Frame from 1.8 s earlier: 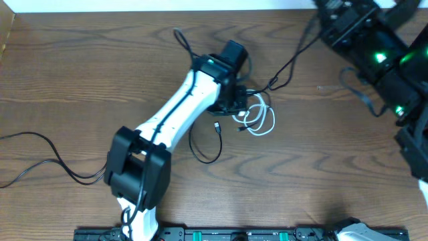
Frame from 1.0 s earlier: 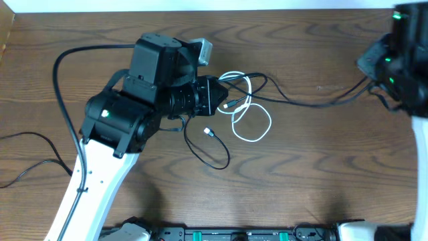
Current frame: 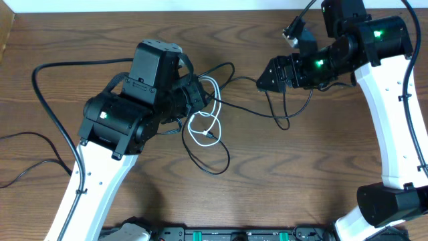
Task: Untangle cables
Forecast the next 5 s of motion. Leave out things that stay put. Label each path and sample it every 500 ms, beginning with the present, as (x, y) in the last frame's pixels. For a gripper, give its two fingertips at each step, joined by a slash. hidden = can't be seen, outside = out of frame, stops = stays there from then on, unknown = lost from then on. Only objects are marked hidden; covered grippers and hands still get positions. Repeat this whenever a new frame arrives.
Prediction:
white cable: (205, 112) (208, 112) (213, 111) (217, 109) (217, 117) (215, 114) (223, 99) (212, 113) (205, 135) (203, 150) (203, 150)
long black cable: (241, 115) (239, 122) (239, 119) (238, 116) (237, 115) (235, 114) (234, 116) (233, 122) (224, 127) (215, 129) (215, 129)
robot's left gripper: (201, 94)/(202, 93) (197, 96)/(199, 95) (214, 103)/(215, 102) (208, 92)/(209, 90) (215, 92)/(216, 91) (215, 92)/(216, 91) (185, 99)/(194, 87) (155, 111)/(174, 90) (146, 117)/(169, 95) (148, 117)/(171, 95) (145, 116)/(167, 94)
robot's right gripper: (259, 84)/(287, 82) (263, 86)/(293, 83) (233, 98)/(255, 79) (239, 117)/(260, 93) (238, 119)/(256, 98) (247, 110)/(247, 110) (247, 101)/(247, 101) (262, 82)/(262, 82) (287, 73)/(287, 73) (271, 87)/(277, 87) (210, 128)/(222, 123)

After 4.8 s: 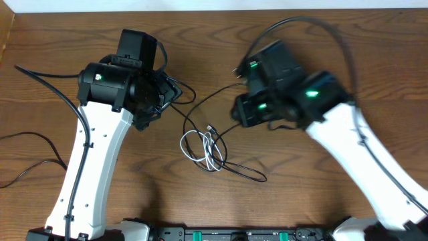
white cable: (203, 150) (203, 150) (203, 150) (203, 150) (207, 121) (295, 105) (337, 101) (303, 102) (263, 108) (230, 104) (253, 107)
long black cable: (215, 129) (215, 129) (215, 129) (215, 129) (216, 130) (235, 137) (247, 141) stops
robot's left gripper: (149, 116)/(172, 95) (138, 117)/(159, 93) (137, 117)/(157, 93) (136, 118)/(157, 94) (135, 121)/(156, 97) (135, 122)/(155, 98) (136, 121)/(157, 98) (179, 102)/(202, 94) (215, 100)/(236, 105) (231, 93)/(250, 98) (236, 90)/(248, 92)
robot's right gripper: (230, 115)/(239, 112) (197, 140)/(209, 135) (199, 155)/(211, 151) (198, 157)/(198, 157) (208, 119)/(208, 119) (365, 63)/(365, 63) (397, 71)/(397, 71) (299, 60)/(299, 60) (254, 63)/(254, 63) (242, 63)/(242, 63) (234, 69)/(234, 69)

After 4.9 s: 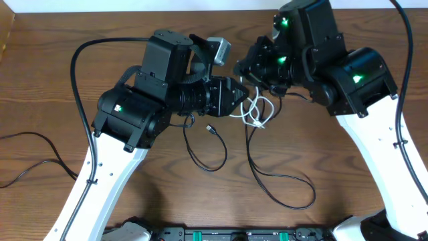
white cable: (254, 107) (250, 108) (246, 110) (229, 112) (183, 87) (120, 72) (73, 86) (71, 99) (66, 106) stops
robot's left gripper: (234, 90)/(248, 93) (241, 91)/(248, 93) (242, 92)/(247, 93) (235, 90)/(236, 91) (189, 61)/(190, 60) (102, 29)/(103, 28) (59, 46)/(60, 45) (31, 101)/(37, 89) (26, 117)/(38, 93) (72, 92)/(86, 73) (132, 88)/(155, 74)
robot's right gripper: (236, 68)/(236, 68) (233, 70)/(233, 70) (234, 69)/(234, 69) (233, 68)/(242, 75) (256, 79)/(278, 90) (262, 82)/(281, 91) (262, 82)/(281, 91) (263, 79)/(282, 88) (260, 79)/(280, 88) (244, 95)/(279, 102) (244, 121)/(274, 119)

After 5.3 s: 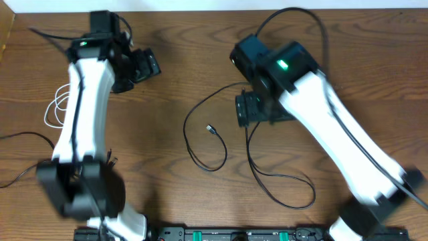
long black cable: (247, 141) (247, 141) (247, 141) (247, 141) (247, 141) (248, 141) (249, 140) (249, 140) (248, 139) (245, 138) (245, 115)
robot's left gripper: (131, 81)/(157, 68) (130, 120)/(165, 109) (132, 142)/(166, 131) stops
robot's right gripper: (247, 120)/(286, 115) (263, 141)/(306, 133) (289, 151)/(328, 160) (284, 162)/(314, 183) (283, 173)/(303, 192) (284, 171)/(298, 184) (287, 167)/(300, 178) (287, 169)/(298, 177) (288, 172)/(300, 182) (294, 176)/(294, 176) (281, 95)/(281, 95)

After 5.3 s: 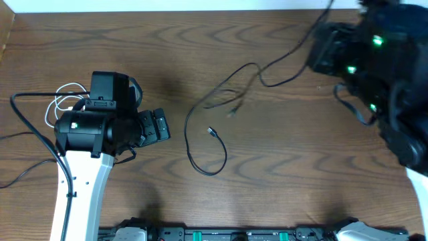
long black cable: (246, 94) (251, 114) (248, 105) (244, 97) (241, 90) (242, 91) (249, 93) (251, 90) (274, 87) (277, 89) (272, 90)
robot's left gripper: (133, 139)/(167, 128) (133, 139)/(167, 128) (149, 129)/(182, 121) (189, 109)/(214, 116) (209, 68)/(238, 83) (232, 59)/(260, 73) (241, 60)/(252, 65) (239, 61)/(250, 66) (240, 69)/(258, 78) (241, 74)/(259, 84) (258, 68)/(273, 84)
robot's right gripper: (320, 28)/(320, 28) (304, 51)/(304, 51) (264, 76)/(264, 76) (240, 31)/(240, 31) outside outside outside outside outside outside outside

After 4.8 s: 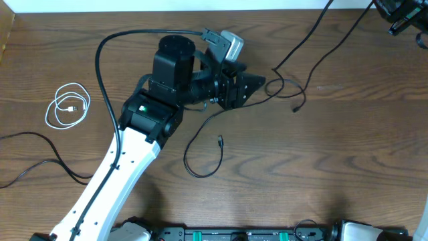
long black cable: (273, 90) (270, 90) (266, 91) (259, 95) (244, 106) (229, 116) (245, 95) (215, 97) (174, 95) (156, 95) (155, 95)
robot's left gripper: (249, 67)/(265, 79) (267, 72)/(281, 90) (266, 63)/(281, 80) (274, 72)/(275, 73) (241, 59)/(242, 59) outside outside outside (21, 30)/(52, 12) (61, 76)/(84, 54) (113, 99)/(139, 80)
robot's right gripper: outside outside outside outside (337, 9)/(337, 15) (326, 51)/(331, 56) (314, 70)/(320, 73) (296, 82)/(303, 82) (275, 91)/(283, 90) (239, 106)/(263, 101) (219, 123)/(248, 116)

